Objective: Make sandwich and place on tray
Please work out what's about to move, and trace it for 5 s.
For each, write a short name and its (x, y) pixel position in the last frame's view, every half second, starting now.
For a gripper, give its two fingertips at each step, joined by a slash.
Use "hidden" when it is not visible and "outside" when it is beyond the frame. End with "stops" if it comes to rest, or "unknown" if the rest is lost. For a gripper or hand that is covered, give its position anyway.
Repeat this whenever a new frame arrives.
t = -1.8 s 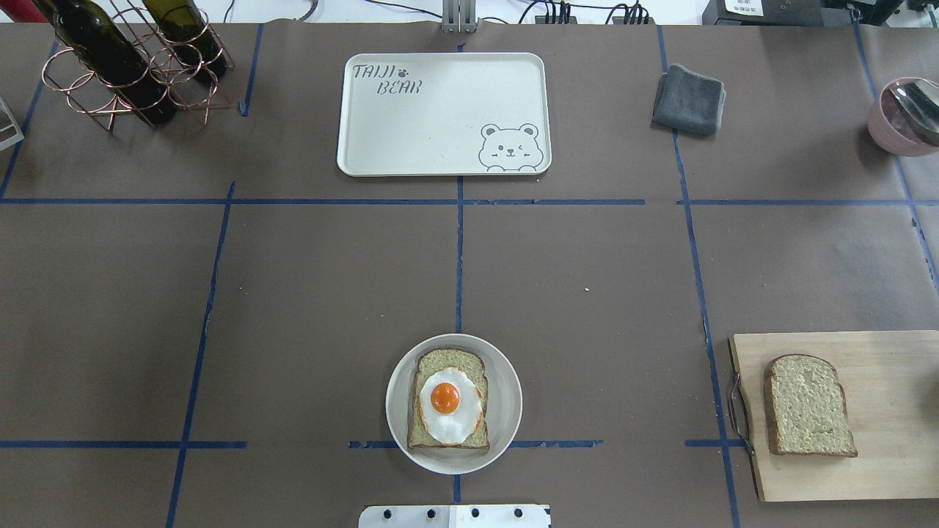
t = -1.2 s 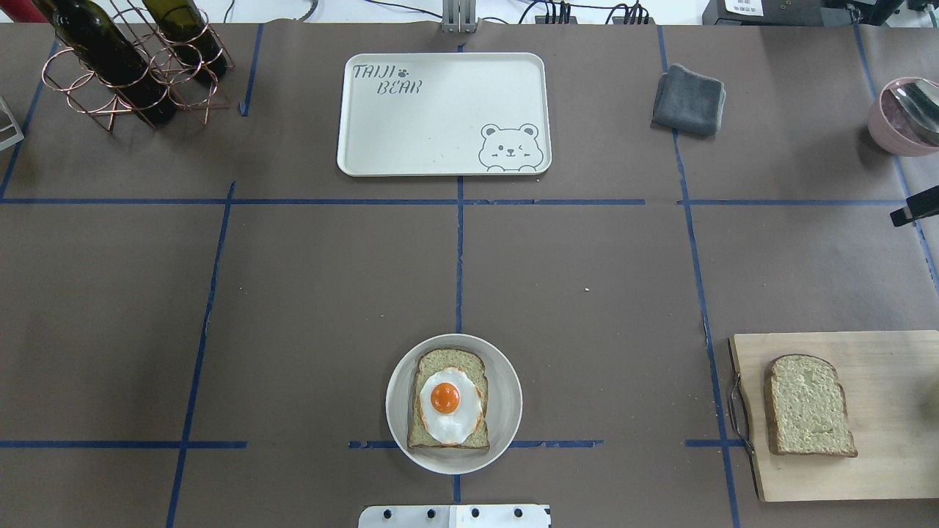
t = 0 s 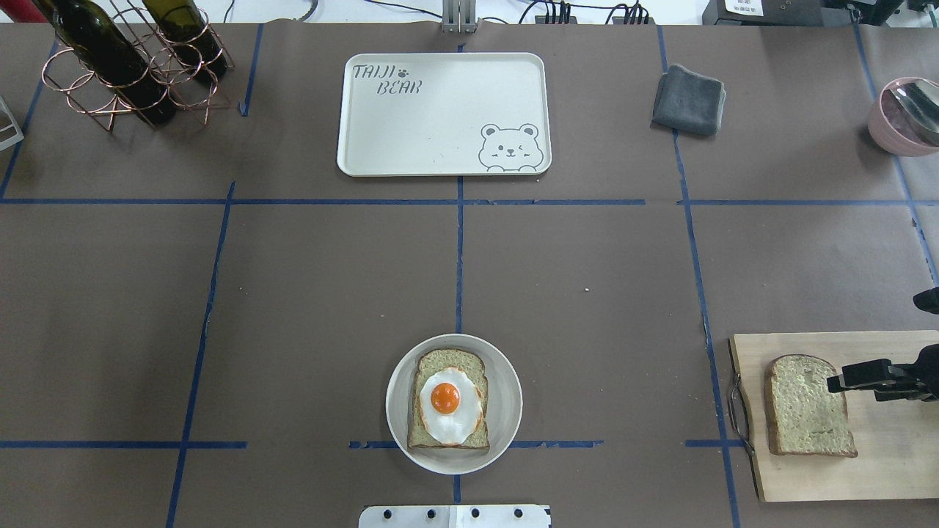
plain bread slice: (810, 406) (810, 406) (810, 407) (810, 408) (803, 409) (796, 411) (790, 410) (745, 388) (601, 359) (475, 369) (453, 387)
robot's right gripper: (830, 385)/(876, 393) (832, 399)/(862, 403) (824, 402)/(851, 406) (823, 409)/(833, 410) (820, 408)/(827, 408) (823, 408)/(826, 409) (821, 409)/(825, 409) (783, 391)/(786, 392) (635, 353)/(638, 355) (506, 371)/(509, 373) (479, 393)/(483, 395)

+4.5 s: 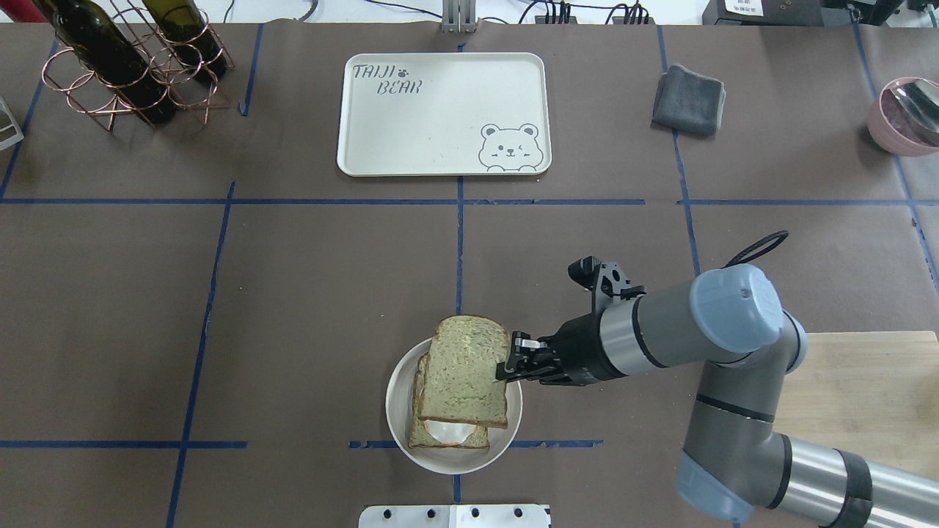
plain bread slice: (465, 371) (452, 388) (449, 395) stops
robot's left gripper: outside outside outside outside outside outside outside (98, 227)/(142, 219) (266, 308)/(308, 295) (355, 375)/(389, 366) (379, 394)/(400, 389)
robot's right gripper: (500, 373)/(504, 375) (479, 395)/(483, 396) (480, 397)/(484, 399) (481, 399)/(484, 400) (474, 396)/(493, 403) (472, 376)/(506, 389) (545, 302)/(595, 328) (654, 286)/(708, 304) (719, 285)/(773, 296) stops

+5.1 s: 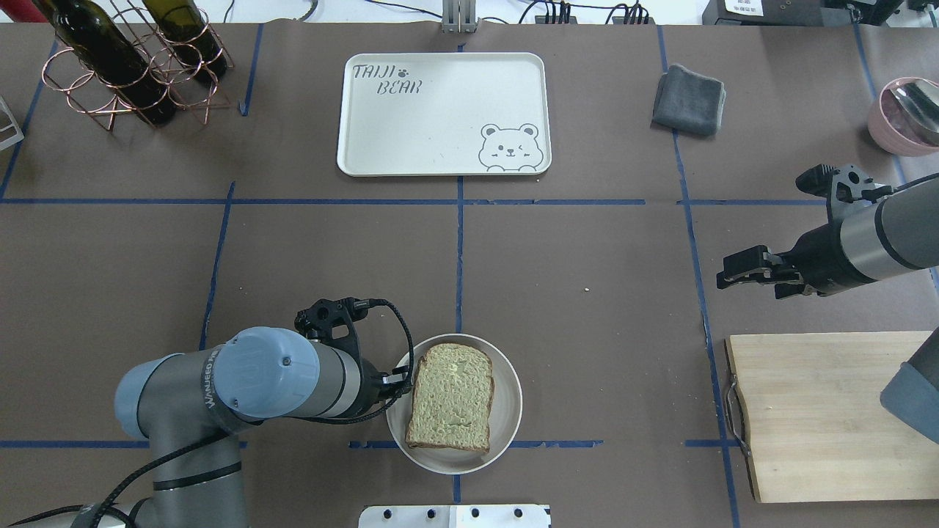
plain bread slice: (450, 397) (450, 397) (455, 396) (460, 395) (464, 393) (476, 349) (489, 298) (483, 203) (476, 130) (469, 118) (462, 107)
round white plate: (453, 403) (453, 403) (457, 403) (461, 402) (465, 402) (476, 358) (488, 307) (483, 215) (476, 145) (468, 133) (461, 122)
bread slice with fried egg: hidden hidden hidden hidden (462, 397) (474, 355) (488, 307) (484, 216) (477, 146) (469, 134) (462, 123)
robot's left gripper: (380, 396)/(400, 390) (383, 411)/(403, 406) (386, 417)/(403, 413) (392, 417)/(399, 415) (402, 415)/(405, 414) (427, 411)/(430, 410) (437, 345)/(439, 344) (441, 251)/(443, 248) (446, 176)/(447, 174) (437, 162)/(438, 160) (430, 163)/(438, 148)
robot's right gripper: (719, 282)/(772, 292) (718, 283)/(772, 292) (718, 283)/(771, 292) (718, 283)/(771, 292) (718, 283)/(771, 292) (722, 285)/(775, 295) (755, 293)/(808, 304) (806, 322)/(856, 331) (814, 327)/(863, 336) stops

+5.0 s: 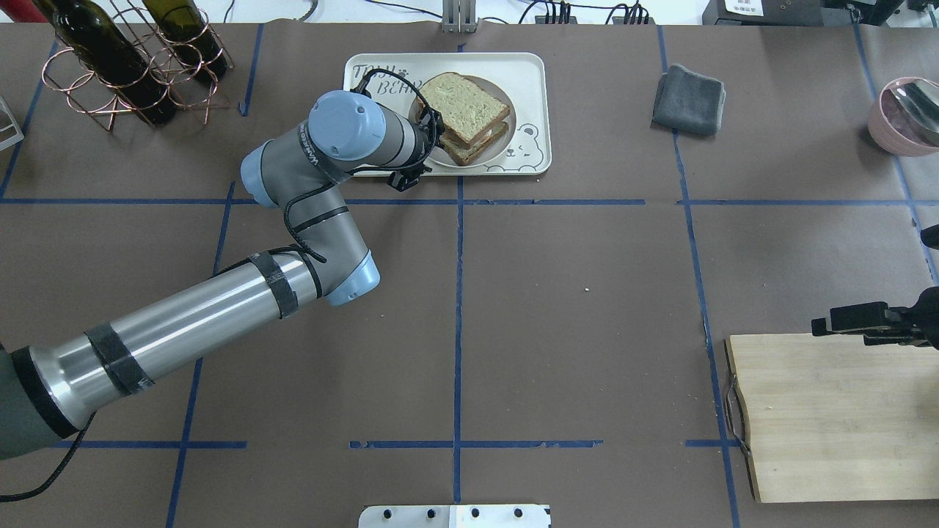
robot's left gripper: (430, 165)/(438, 149) (417, 167)/(429, 145) (370, 195)/(385, 177) (260, 239)/(281, 230) (110, 216)/(135, 217) outside outside outside outside outside outside
robot's right gripper: (814, 328)/(862, 337) (813, 327)/(862, 336) (828, 319)/(876, 330) (866, 313)/(916, 323) outside outside outside outside stops

